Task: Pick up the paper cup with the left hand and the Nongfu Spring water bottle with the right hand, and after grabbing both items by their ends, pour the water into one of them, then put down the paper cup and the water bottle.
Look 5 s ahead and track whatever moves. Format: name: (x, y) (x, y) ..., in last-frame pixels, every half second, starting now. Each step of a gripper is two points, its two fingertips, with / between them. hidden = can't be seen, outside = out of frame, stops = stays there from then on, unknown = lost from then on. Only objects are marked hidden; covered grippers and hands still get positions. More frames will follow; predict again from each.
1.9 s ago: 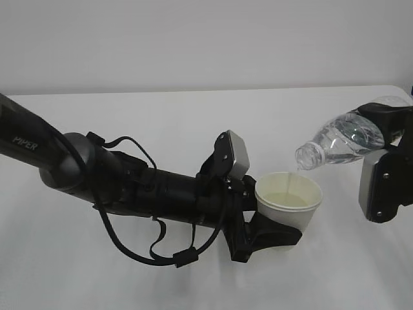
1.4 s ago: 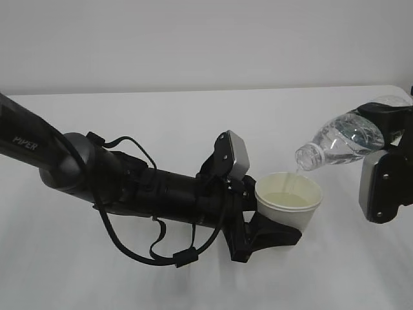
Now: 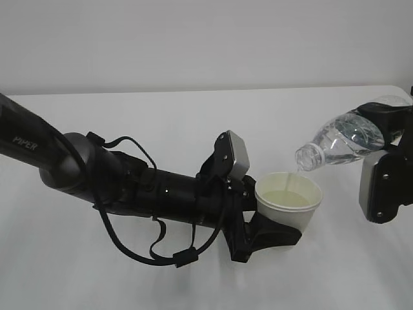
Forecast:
white paper cup: (288, 211) (288, 211) (288, 211) (288, 211) (288, 211) (288, 211) (287, 211) (287, 211) (286, 202) (282, 187) (278, 176)
clear water bottle with green label: (357, 132) (357, 133) (357, 133) (357, 133) (357, 133) (357, 133) (356, 131) (356, 130) (356, 123) (361, 110) (373, 90)
robot's left gripper: (279, 203)/(289, 226) (279, 203)/(289, 226) (279, 203)/(289, 226) (279, 203)/(289, 226) (279, 204)/(289, 226) (279, 204)/(288, 227) (279, 204)/(288, 227) (279, 204)/(288, 227) (278, 198)/(289, 219) (276, 184)/(289, 202) (272, 173)/(287, 187)
robot's right gripper: (363, 135)/(365, 111) (363, 135)/(365, 111) (363, 135)/(364, 111) (363, 135)/(364, 111) (362, 135)/(364, 111) (362, 136)/(364, 111) (362, 136)/(364, 111) (360, 136)/(366, 111) (357, 133)/(369, 108) (354, 131)/(372, 107) (353, 115)/(377, 97)

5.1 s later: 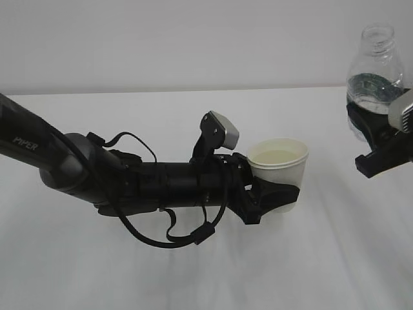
white paper cup: (277, 174) (276, 164) (276, 163) (276, 163) (276, 163) (276, 162) (275, 160) (274, 159) (274, 159) (273, 158) (272, 155)
clear water bottle with green label: (375, 87) (379, 77) (376, 95) (365, 109) (349, 117) (335, 121) (328, 122) (325, 122) (322, 123) stops
robot's left gripper: (271, 171)/(286, 185) (270, 160)/(285, 174) (269, 159)/(285, 174) (269, 159)/(285, 174) (269, 158)/(285, 174) (269, 158)/(285, 174) (268, 156)/(284, 172) (268, 155)/(284, 171) (267, 155)/(283, 170) (267, 154)/(283, 169) (264, 150)/(281, 164)
robot's right gripper: (353, 111)/(377, 95) (352, 93)/(377, 86) (348, 112)/(371, 109) (344, 131)/(366, 129) (328, 134)/(348, 131) (317, 135)/(336, 133) (311, 134)/(330, 132) (309, 135)/(329, 132) (303, 135)/(330, 132) (304, 137)/(333, 133) (310, 144)/(340, 139)

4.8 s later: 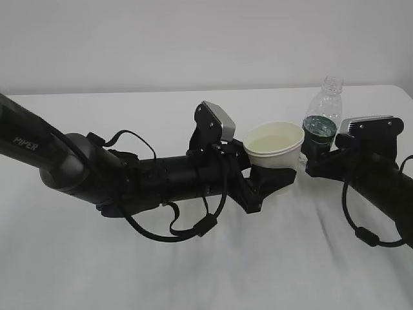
white paper cup: (273, 157) (269, 152) (241, 147) (212, 142) (181, 137) (145, 142) (114, 146) (93, 143) (91, 134) (94, 131) (98, 135)
robot's left gripper: (266, 153)/(282, 168) (264, 149)/(280, 163) (243, 142)/(259, 153) (220, 136)/(236, 146) (178, 136)/(193, 144) (142, 145)/(159, 150) (106, 153)/(126, 158) (78, 149)/(100, 150) (79, 135)/(101, 135) (87, 137)/(108, 138) (91, 144)/(111, 144)
robot's right gripper: (307, 145)/(336, 140) (317, 146)/(348, 141) (315, 141)/(346, 134) (314, 129)/(347, 121) (313, 132)/(345, 123) (313, 132)/(345, 123) (312, 134)/(344, 125) stops

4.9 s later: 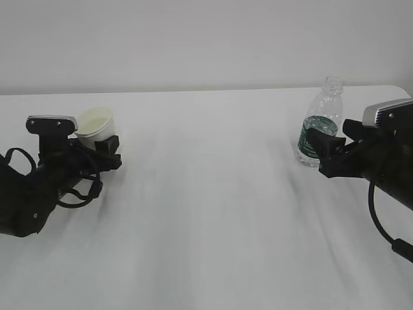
white paper cup: (97, 134) (98, 137) (99, 139) (99, 142) (98, 146) (100, 148) (102, 149) (104, 150) stops
robot's left gripper: (90, 141)/(111, 141) (92, 146)/(112, 147) (92, 146)/(118, 147) (88, 138)/(116, 139) (83, 143)/(112, 145) (87, 143)/(117, 146) (87, 143)/(118, 146) (93, 145)/(125, 150) (87, 156)/(119, 162) (76, 157)/(111, 162) (63, 119)/(98, 124)
robot's right gripper: (312, 135)/(344, 127) (312, 135)/(344, 127) (312, 135)/(344, 127) (312, 135)/(343, 127) (313, 132)/(345, 123) (314, 132)/(346, 123) (314, 132)/(346, 123) (314, 132)/(346, 123) (313, 132)/(345, 123) (296, 135)/(326, 121) (304, 111)/(335, 96)

